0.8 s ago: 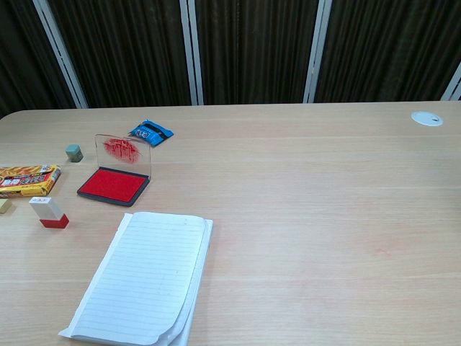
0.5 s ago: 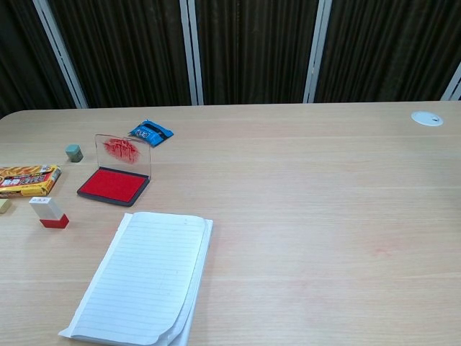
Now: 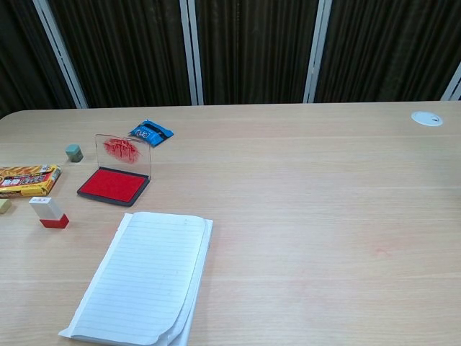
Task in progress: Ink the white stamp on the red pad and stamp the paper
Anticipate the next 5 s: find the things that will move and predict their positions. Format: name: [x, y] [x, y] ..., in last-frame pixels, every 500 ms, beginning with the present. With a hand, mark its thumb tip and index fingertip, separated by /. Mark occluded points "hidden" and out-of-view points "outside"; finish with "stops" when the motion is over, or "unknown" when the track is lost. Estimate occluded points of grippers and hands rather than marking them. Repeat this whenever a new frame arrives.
white stamp with red base: [50, 213] [50, 213] [50, 213] [50, 213] [50, 211] [54, 205] [86, 162] [99, 172] [103, 176] [103, 177] [114, 166]
five-fingered robot hand: outside [39, 209]/[48, 175] [43, 207]/[47, 186] [45, 212]/[45, 195] [47, 207]/[44, 196] [50, 202]/[45, 192] [86, 156]/[79, 147] [99, 165]/[94, 156] [104, 172]/[97, 163] [106, 174]/[99, 164] [114, 162]/[109, 152]

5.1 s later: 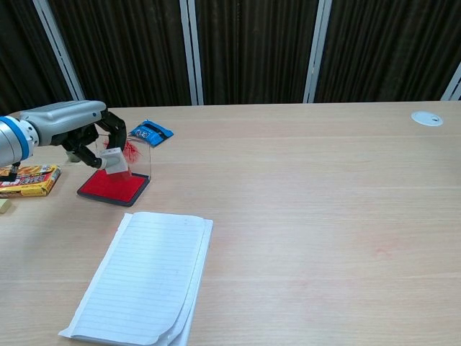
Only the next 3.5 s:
white stamp with red base: [116, 164] [135, 205] [139, 228] [140, 231] [135, 220] [98, 184] [80, 204] [79, 207]
five-fingered robot hand: [116, 160]/[111, 150] [135, 203]/[133, 190] [140, 226]/[138, 213] [143, 234]/[142, 218] [137, 222]/[137, 205] [99, 183]/[100, 168] [83, 204]/[83, 189] [76, 218]/[88, 193]

